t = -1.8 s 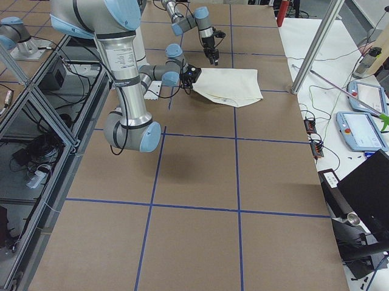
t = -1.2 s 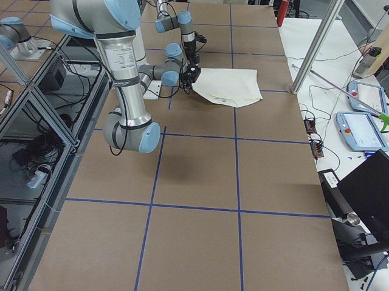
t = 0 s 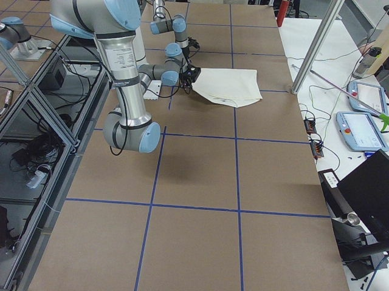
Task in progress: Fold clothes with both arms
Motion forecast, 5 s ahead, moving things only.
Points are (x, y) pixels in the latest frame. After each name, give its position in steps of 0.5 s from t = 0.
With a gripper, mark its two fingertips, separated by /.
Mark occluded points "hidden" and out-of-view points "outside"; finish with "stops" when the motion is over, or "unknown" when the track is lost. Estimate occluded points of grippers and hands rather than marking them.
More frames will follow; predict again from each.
cream cloth garment: (226, 85) (221, 85) (217, 85) (215, 86) (217, 87) (219, 89) (221, 89) (223, 89) stops
robot's left gripper: (187, 70)/(188, 71) (187, 70)/(187, 70) (184, 65)/(184, 65) (177, 53)/(178, 53) (198, 56)/(198, 56) (217, 61)/(217, 61) (230, 64)/(230, 64) (236, 64)/(236, 64) (238, 61)/(239, 61) (231, 64)/(231, 64) (226, 68)/(226, 68)
robot's right gripper: (191, 88)/(191, 88) (191, 87)/(191, 88) (188, 87)/(188, 87) (179, 79)/(179, 79) (205, 80)/(205, 80) (224, 89)/(224, 89) (231, 92)/(231, 92) (233, 94)/(233, 94) stops

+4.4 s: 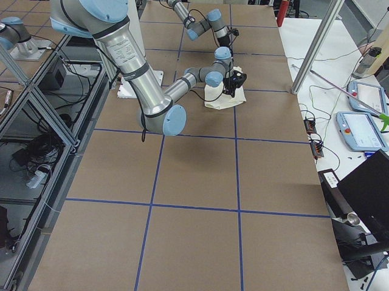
robot's left gripper: (233, 62)/(233, 62) (228, 68)/(228, 68) (221, 70)/(221, 70) (214, 70)/(214, 70) (208, 68)/(208, 68) (207, 65)/(207, 65) (214, 69)/(214, 69) (215, 71)/(215, 71) (214, 71)/(214, 71) (214, 70)/(214, 70) (219, 58)/(219, 58)
robot's right gripper: (233, 96)/(233, 96) (233, 95)/(233, 95) (233, 95)/(233, 95) (233, 95)/(233, 95) (233, 96)/(233, 96) (235, 96)/(234, 96) (238, 91)/(233, 99) (238, 87)/(232, 98) (238, 87)/(232, 98) (238, 87)/(232, 98) (241, 92)/(235, 103)

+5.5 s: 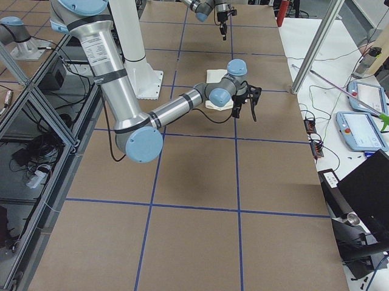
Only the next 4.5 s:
robot's left gripper: (226, 32)/(226, 32) (232, 6)/(232, 6) outside outside outside outside outside outside outside/(208, 3) outside/(206, 2)
robot's right gripper: (245, 112)/(240, 127) (243, 146)/(243, 164) (227, 165)/(230, 185) (216, 164)/(217, 183) (213, 158)/(215, 177) (213, 155)/(215, 174) (213, 152)/(215, 171) (214, 151)/(216, 169) (205, 157)/(209, 175) (202, 163)/(204, 181)

